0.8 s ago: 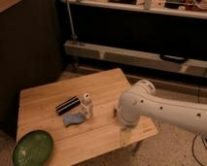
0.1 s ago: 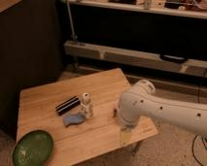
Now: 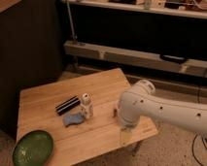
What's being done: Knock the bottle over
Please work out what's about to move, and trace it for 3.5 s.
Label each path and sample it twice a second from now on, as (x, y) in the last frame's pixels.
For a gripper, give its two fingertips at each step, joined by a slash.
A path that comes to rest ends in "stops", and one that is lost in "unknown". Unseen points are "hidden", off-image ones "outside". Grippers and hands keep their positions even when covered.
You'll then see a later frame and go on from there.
small white patterned bottle: (87, 107) (87, 107) (87, 107) (87, 107) (87, 107) (87, 107) (85, 105) (72, 103)
robot's right gripper: (121, 142)/(118, 116) (121, 142)/(118, 116) (121, 142)/(118, 116) (120, 138)/(117, 116) (106, 123)/(104, 118) (95, 109)/(94, 108) (82, 101)/(82, 100) (72, 101)/(70, 98)

